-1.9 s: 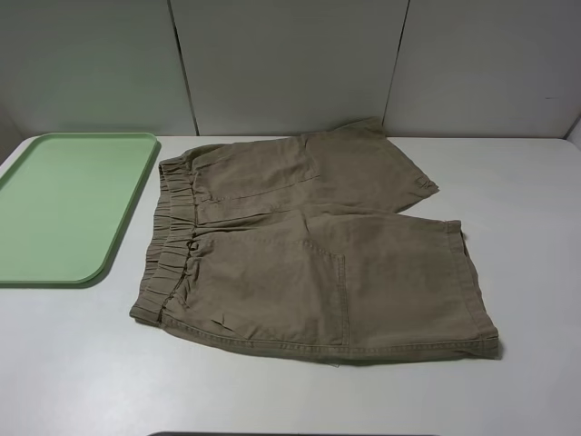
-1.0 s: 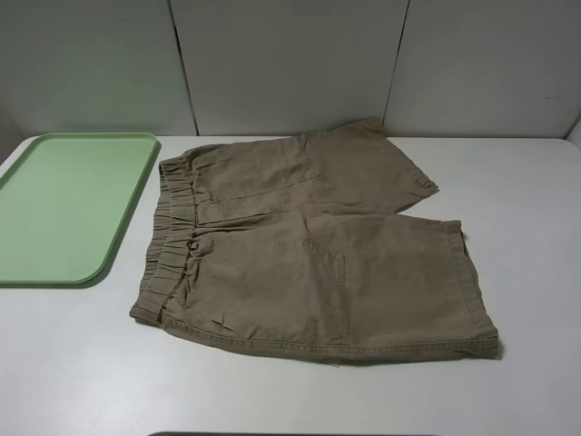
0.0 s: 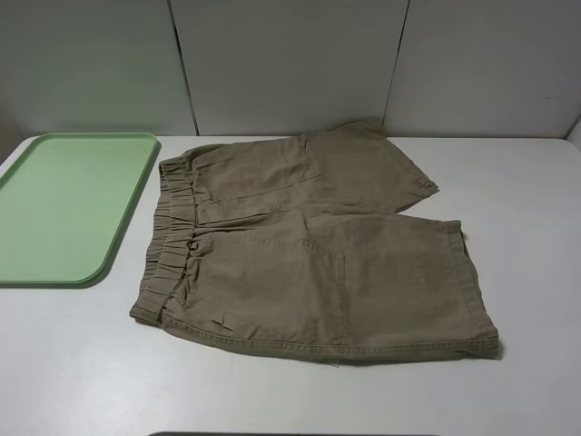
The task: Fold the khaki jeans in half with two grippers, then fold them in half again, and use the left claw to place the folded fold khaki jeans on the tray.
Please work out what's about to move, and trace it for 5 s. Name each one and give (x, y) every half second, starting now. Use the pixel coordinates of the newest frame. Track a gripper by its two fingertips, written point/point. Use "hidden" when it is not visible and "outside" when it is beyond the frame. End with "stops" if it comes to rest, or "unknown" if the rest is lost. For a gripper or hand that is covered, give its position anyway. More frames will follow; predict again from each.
left gripper: outside outside outside (21, 261)/(0, 177) (113, 265)/(80, 195) (146, 263)/(123, 205) (165, 275)/(152, 226) (177, 287)/(167, 242) (185, 295)/(175, 251) (192, 303)/(181, 260) (187, 310)/(179, 267)
right gripper: outside outside outside (494, 255)/(540, 154) (438, 298)/(448, 203) (426, 321)/(432, 244) (432, 334)/(435, 269) (437, 343)/(438, 282) (440, 351)/(440, 291) (441, 359)/(440, 299) (434, 363)/(435, 302)

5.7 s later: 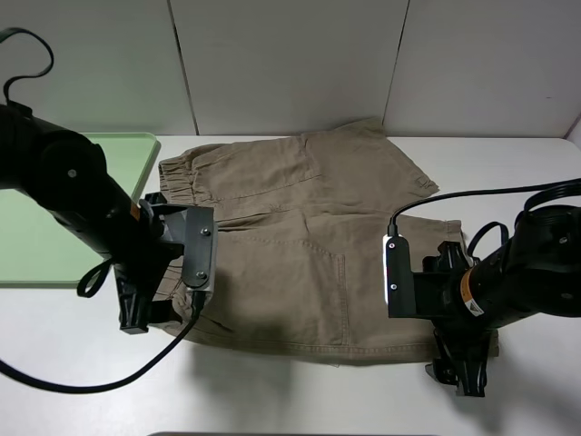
khaki jeans: (309, 250) (309, 250) (309, 250) (309, 249) (309, 247) (303, 248) (296, 249) (289, 252) (283, 272) (278, 254) (279, 216)
left gripper: (182, 320)/(177, 277) (154, 336)/(159, 290) (146, 344)/(156, 296) (154, 335)/(162, 300) (162, 315)/(164, 305) (155, 316)/(156, 310) (146, 321)/(147, 314) (135, 325)/(137, 319) (102, 323)/(104, 316) (91, 280)/(93, 273) (103, 203)/(101, 195)
right gripper: (426, 369)/(428, 307) (422, 368)/(426, 307) (420, 367)/(425, 306) (422, 357)/(425, 312) (424, 336)/(425, 324) (426, 328)/(426, 321) (428, 322)/(428, 316) (431, 317)/(431, 311) (442, 314)/(442, 307) (416, 236)/(418, 228) (418, 130)/(421, 124)

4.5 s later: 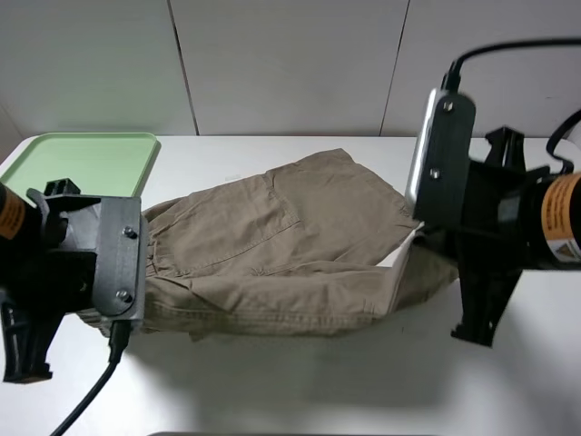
khaki jeans: (278, 255) (279, 218) (264, 199) (245, 205) (246, 222) (249, 241) stops
left gripper: (91, 283)/(93, 276) (102, 206)/(100, 198) (95, 160)/(92, 154) (84, 174)/(82, 168) (89, 188)/(76, 172) (90, 177)/(46, 130) (91, 132)/(39, 83) outside outside outside outside
right gripper: (416, 240)/(418, 233) (418, 134)/(421, 128) (400, 135)/(403, 129) (377, 140)/(380, 135) (362, 166)/(374, 146) (349, 163)/(386, 112) (382, 92)/(422, 65) (449, 25)/(459, 18) (471, 13)/(475, 9) (474, 15)/(479, 10) (477, 17)/(482, 13)

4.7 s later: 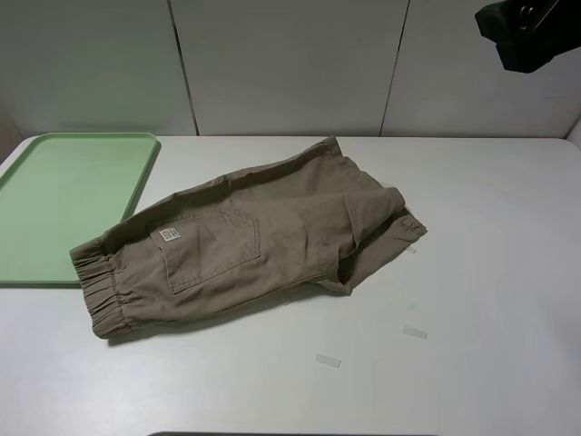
right gripper: (475, 15)/(479, 11) (478, 18)/(483, 14) (471, 26)/(475, 33) (464, 33)/(468, 51) (460, 34)/(464, 54) (437, 78)/(437, 84) (410, 130)/(406, 119) (378, 146)/(372, 132) (355, 146)/(349, 136) (366, 165)/(360, 156) (361, 179)/(375, 173)

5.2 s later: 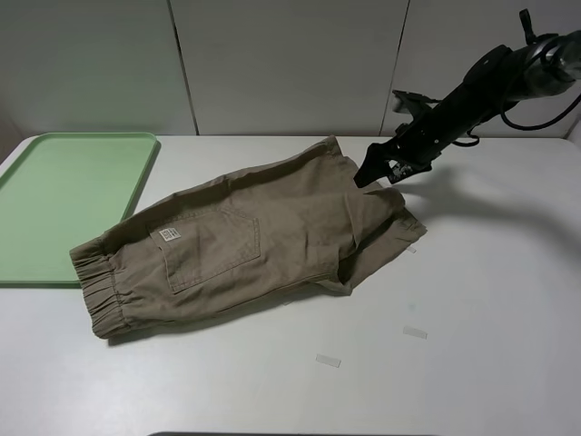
khaki jeans: (249, 241) (250, 241) (278, 236) (306, 231) (347, 222) (364, 216) (339, 214) (307, 221) (286, 223) stops
right gripper: (359, 187)/(386, 183) (345, 191)/(368, 192) (373, 193)/(387, 193) (400, 196)/(406, 194) (439, 193)/(443, 192) (438, 187)/(442, 186) (371, 174)/(376, 173) (305, 183)/(309, 181) (273, 170)/(279, 169) (253, 171)/(284, 168) (239, 174)/(290, 168)

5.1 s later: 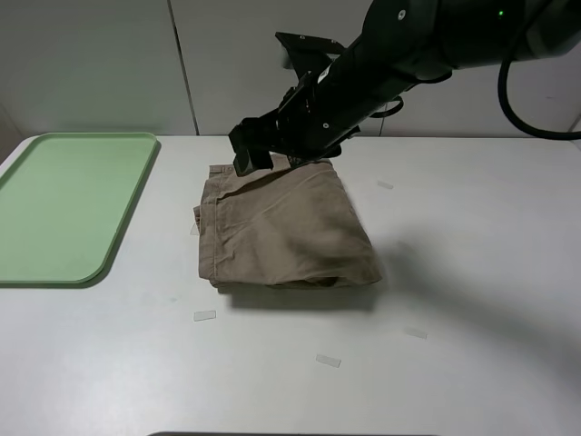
right gripper: (240, 175)/(290, 168) (309, 140)/(315, 135) (436, 73)/(434, 59) (543, 64)/(541, 45) outside outside outside outside outside outside outside

